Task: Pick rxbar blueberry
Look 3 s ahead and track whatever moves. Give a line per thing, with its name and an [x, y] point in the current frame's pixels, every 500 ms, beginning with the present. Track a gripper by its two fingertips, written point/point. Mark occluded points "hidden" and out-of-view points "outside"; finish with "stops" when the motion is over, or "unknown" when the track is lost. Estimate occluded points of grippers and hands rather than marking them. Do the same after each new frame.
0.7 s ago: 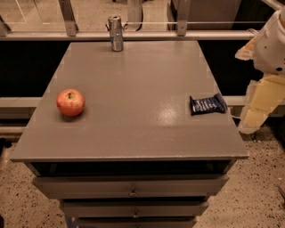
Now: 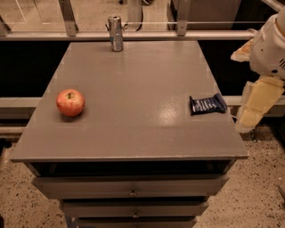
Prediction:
robot gripper: [232, 57]/[240, 130] [222, 64]/[229, 124] [217, 70]/[223, 122] [214, 75]/[220, 123] [212, 78]/[217, 125] [208, 88]/[210, 118] [207, 96]/[207, 111]

